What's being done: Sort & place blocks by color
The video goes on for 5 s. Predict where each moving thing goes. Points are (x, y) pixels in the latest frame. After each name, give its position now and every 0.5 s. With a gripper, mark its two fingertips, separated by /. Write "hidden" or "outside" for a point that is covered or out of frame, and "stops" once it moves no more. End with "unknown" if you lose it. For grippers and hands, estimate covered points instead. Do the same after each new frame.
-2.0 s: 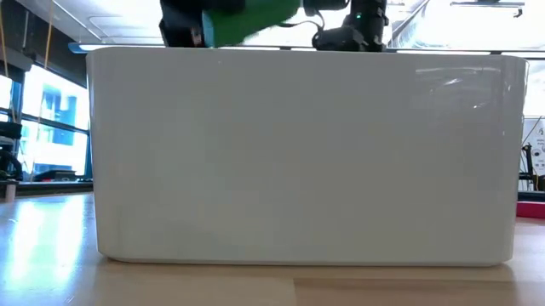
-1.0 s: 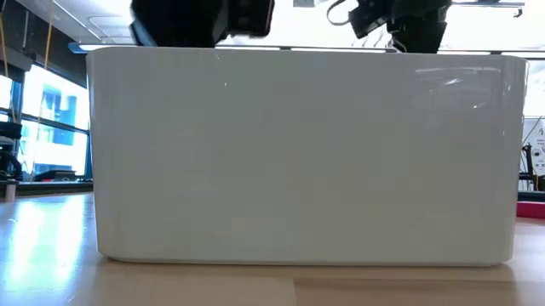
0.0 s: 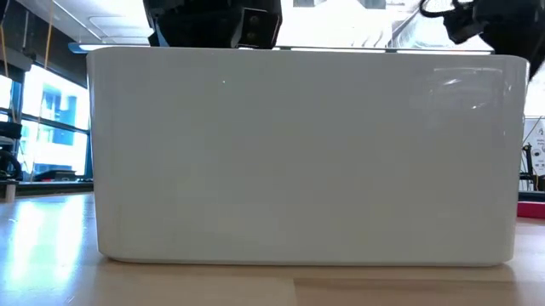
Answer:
red block: (530, 210) (530, 210) (530, 210) (530, 210) (530, 210) (529, 203) (528, 178) hidden hidden hidden hidden
left gripper: (211, 178)/(247, 178) (211, 185)/(249, 185) (211, 185)/(249, 185) (211, 185)/(249, 185) (206, 185)/(254, 185) (204, 174)/(254, 174) (207, 148)/(256, 148) (223, 112)/(269, 112) (239, 122)/(284, 119) (252, 126)/(296, 121) (262, 124)/(300, 115)
right gripper: (485, 136)/(528, 138) (494, 157)/(521, 157) (490, 166)/(518, 166) (481, 177)/(514, 177) (477, 201)/(509, 204) (481, 199)/(506, 204) (473, 169)/(498, 173) (435, 145)/(458, 150) (395, 137)/(417, 142) (363, 128)/(384, 135) (345, 120)/(364, 128)

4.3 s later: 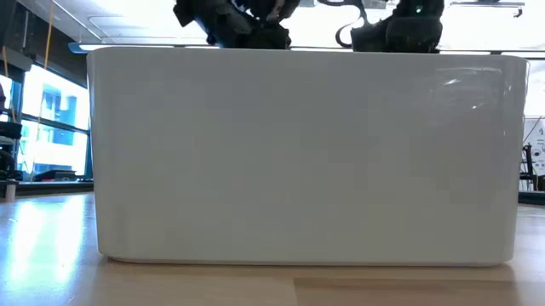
left gripper: (249, 128)/(294, 123) (258, 125)/(298, 118) (267, 122)/(302, 112) (277, 119)/(307, 106) (277, 118)/(307, 105) (277, 117)/(307, 105) (273, 117)/(303, 105) (249, 132)/(282, 120) (230, 149)/(264, 136) (221, 160)/(255, 149) (221, 160)/(255, 149)
right gripper: (370, 132)/(392, 138) (352, 123)/(372, 131) (334, 115)/(352, 124) (315, 106)/(332, 117) (313, 105)/(330, 117) (311, 105)/(328, 116) stops

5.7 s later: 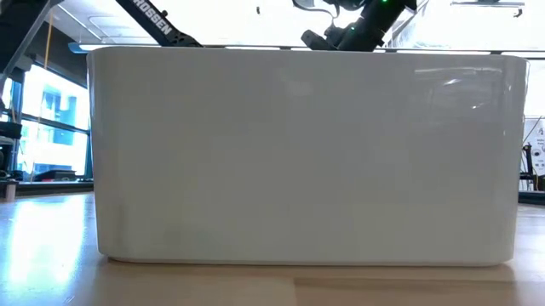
left gripper: (209, 178)/(240, 172) (214, 176)/(237, 171) (221, 163)/(238, 158) (229, 136)/(246, 130) (233, 110)/(250, 104) (237, 100)/(254, 95) (240, 100)/(257, 95) (237, 100)/(254, 95) (233, 100)/(250, 95) stops
right gripper: (308, 104)/(325, 115) (308, 104)/(325, 115) (310, 105)/(328, 116) (316, 107)/(334, 118) (334, 112)/(356, 121) (357, 115)/(384, 125) (372, 116)/(401, 127) (383, 120)/(412, 129) (390, 130)/(420, 139) (401, 162)/(431, 169) (409, 177)/(435, 182)

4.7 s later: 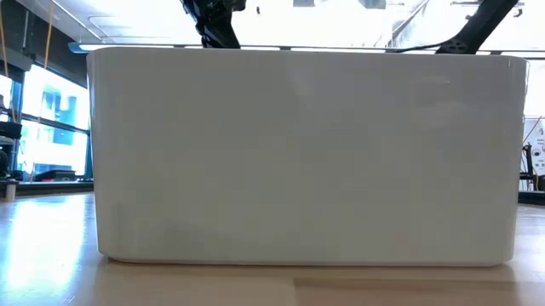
teal green block: hidden hidden hidden hidden hidden hidden (344, 25) (353, 23) (343, 14) (315, 27) (301, 41)
left gripper: (232, 100)/(249, 95) (228, 101)/(245, 97) (224, 102)/(241, 98) (223, 102)/(240, 98) (215, 103)/(232, 99) (202, 104)/(220, 102) (196, 103)/(214, 102) (190, 103)/(209, 102) (184, 101)/(203, 101) (180, 101)/(198, 101) (177, 102)/(196, 102)
right gripper: (404, 174)/(434, 180) (412, 179)/(435, 184) (413, 175)/(431, 180) (392, 135)/(404, 147) (365, 91)/(373, 109) (342, 43)/(346, 63) (341, 15)/(342, 36) (352, 12)/(349, 38) (345, 3)/(338, 32) (319, 19)/(316, 47) (312, 69)/(322, 90)

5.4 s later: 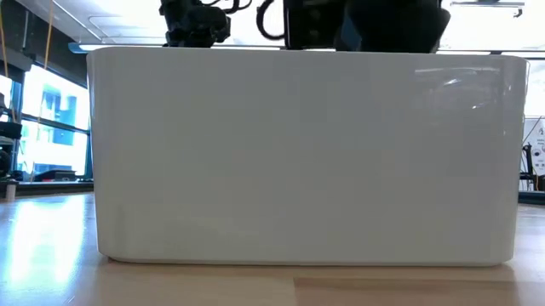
left gripper: (177, 102)/(196, 102) (177, 102)/(196, 102) (177, 102)/(196, 102) (174, 103)/(192, 103) (168, 107)/(187, 107) (167, 114)/(186, 114) (166, 121)/(185, 121) (175, 134)/(197, 132) (191, 151)/(217, 148) (206, 168)/(237, 163) (204, 177)/(235, 172)
right gripper: (328, 140)/(358, 149) (334, 170)/(366, 174) (324, 163)/(369, 167) (302, 130)/(349, 135) (286, 110)/(332, 115) (287, 109)/(330, 115) (289, 107)/(329, 115) (293, 108)/(331, 117) (300, 111)/(337, 122) (307, 115)/(342, 126) (307, 115)/(342, 126)

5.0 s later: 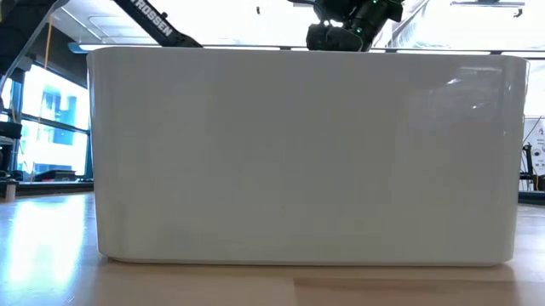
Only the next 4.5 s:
left gripper: (204, 177)/(235, 172) (203, 178)/(233, 173) (199, 182)/(228, 177) (201, 181)/(226, 176) (203, 180)/(224, 175) (204, 178)/(221, 174) (213, 143)/(231, 138) (230, 124)/(249, 117) (247, 121)/(266, 113) (264, 119)/(283, 111)
right gripper: (307, 115)/(342, 126) (307, 115)/(342, 126) (307, 115)/(342, 126) (307, 115)/(342, 126) (307, 115)/(342, 126) (307, 115)/(342, 126) (303, 110)/(335, 124) (296, 105)/(326, 121) stops

